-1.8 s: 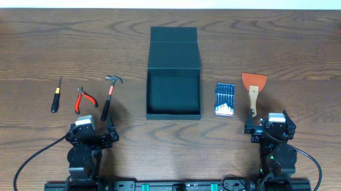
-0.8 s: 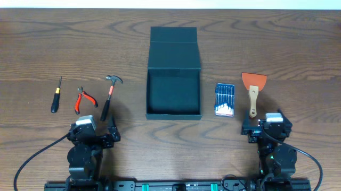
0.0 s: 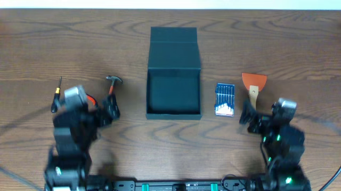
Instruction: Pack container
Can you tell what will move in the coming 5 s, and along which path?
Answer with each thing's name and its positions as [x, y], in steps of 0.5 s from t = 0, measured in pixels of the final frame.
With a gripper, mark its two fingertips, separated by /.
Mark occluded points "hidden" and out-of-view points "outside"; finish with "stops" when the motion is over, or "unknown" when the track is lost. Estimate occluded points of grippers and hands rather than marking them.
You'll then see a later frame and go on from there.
orange scraper with wooden handle: [254, 92] [254, 92] [254, 92] [254, 92] [255, 94] [233, 59] [191, 62] [174, 90] [172, 87] [169, 81] [169, 81]
left gripper: [83, 95]/[113, 94] [80, 56]/[97, 53] [79, 64]/[96, 58] [80, 66]/[97, 61] [80, 66]/[97, 61] [80, 66]/[97, 62] [80, 66]/[97, 62] [80, 67]/[97, 62] [81, 70]/[99, 65] stops
right gripper: [246, 102]/[275, 104] [244, 65]/[244, 81] [243, 89]/[276, 91] [246, 95]/[272, 97] [249, 95]/[263, 96] [233, 67]/[241, 65] [197, 72]/[202, 65] [181, 93]/[182, 86] [180, 90]/[180, 82] [177, 86]/[178, 76] [205, 81]/[206, 68]

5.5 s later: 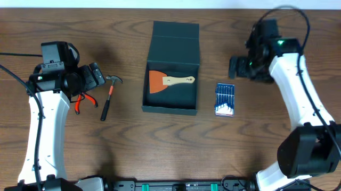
blue precision screwdriver set: [225, 100] [225, 100] [225, 100] [225, 99] [211, 59] [172, 84] [174, 91] [176, 98] stops
left gripper: [81, 71]/[99, 66] [81, 71]/[99, 67] [82, 72]/[99, 68] [82, 72]/[99, 68] [82, 72]/[99, 68] [82, 72]/[99, 68] [82, 71]/[100, 67] [82, 70]/[100, 66] [89, 76]/[105, 73] [96, 83]/[110, 82] [104, 90]/[116, 91]
right gripper: [232, 76]/[234, 59] [223, 89]/[240, 86] [215, 99]/[245, 108] [217, 99]/[236, 104] [205, 66]/[222, 57] [176, 93]/[181, 77] [174, 89]/[180, 73] [172, 85]/[180, 69] [188, 79]/[194, 62] [209, 73]/[212, 55] [229, 67]/[229, 49]

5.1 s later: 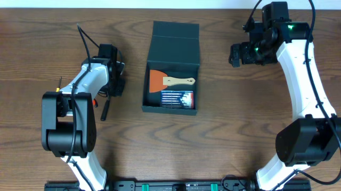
small claw hammer: [110, 97] hidden hidden hidden [171, 85] stops
red-handled pliers: [85, 100] [85, 100] [85, 100] [85, 100] [85, 100] [85, 100] [85, 100] [85, 100] [86, 98] [100, 85] [131, 53]
left gripper: [106, 91]/[117, 93] [135, 86]/[144, 90] [165, 82]/[170, 87] [173, 84]/[177, 90] [172, 84]/[180, 92] [132, 89]/[146, 89] [83, 96]/[102, 85] [71, 99]/[92, 84] [79, 96]/[94, 87] [94, 87]/[104, 82] [124, 67]/[131, 66]

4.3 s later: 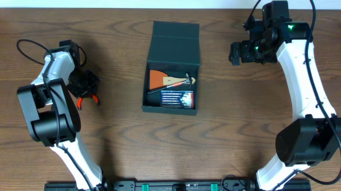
red-handled pliers: [87, 97] [118, 66] hidden hidden hidden [170, 77] stops
black and yellow screwdriver: hidden [56, 96] [56, 96] [56, 96] hidden hidden [56, 96] [56, 96] [56, 96] [60, 84] hidden
left gripper: [83, 94]/[94, 88] [112, 75]/[120, 72] [150, 78]/[157, 79] [166, 87]/[176, 87] [127, 82]/[140, 81] [62, 72]/[78, 72] [45, 98]/[61, 97] [50, 102]/[62, 102] [53, 104]/[58, 104] [56, 90]/[62, 90] [136, 75]/[142, 78]

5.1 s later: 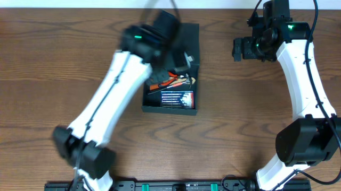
dark box with hinged lid: [172, 69] [172, 69] [172, 69] [172, 69] [172, 69] [172, 68] [171, 63] [171, 70] [173, 85] stops
left gripper: [155, 76]/[161, 80] [173, 95]/[174, 101] [131, 61]/[137, 65] [114, 41]/[119, 42] [131, 48]/[132, 46] [144, 54]/[144, 51] [146, 48]/[146, 44] [140, 52]/[141, 48] [133, 65]/[134, 62] [141, 85]/[143, 82] [145, 109]/[149, 107]
right gripper: [235, 59]/[235, 40] [235, 59]/[235, 40] [233, 50]/[233, 39] [223, 48]/[223, 44] [209, 53]/[209, 51] [202, 53]/[202, 50] [197, 46]/[197, 42] [202, 47]/[202, 43] [214, 58]/[213, 53] [208, 86]/[207, 81] [197, 112]/[196, 108]

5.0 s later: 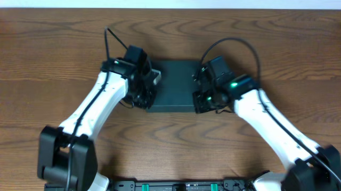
left gripper: [145, 109]/[149, 107] [144, 113]/[147, 111] [148, 104]/[151, 102] [144, 110]/[148, 108] [107, 129]/[105, 131] [62, 151]/[53, 157] [17, 172]/[0, 183] stops
right gripper: [197, 112]/[196, 108] [193, 117]/[192, 113] [192, 111]/[190, 107] [197, 117]/[194, 113] [236, 133]/[237, 133] [285, 151]/[289, 157] [333, 169]/[340, 180] [333, 169]/[340, 180] [318, 149]/[340, 166] [278, 126]/[307, 136] [278, 110]/[306, 122]

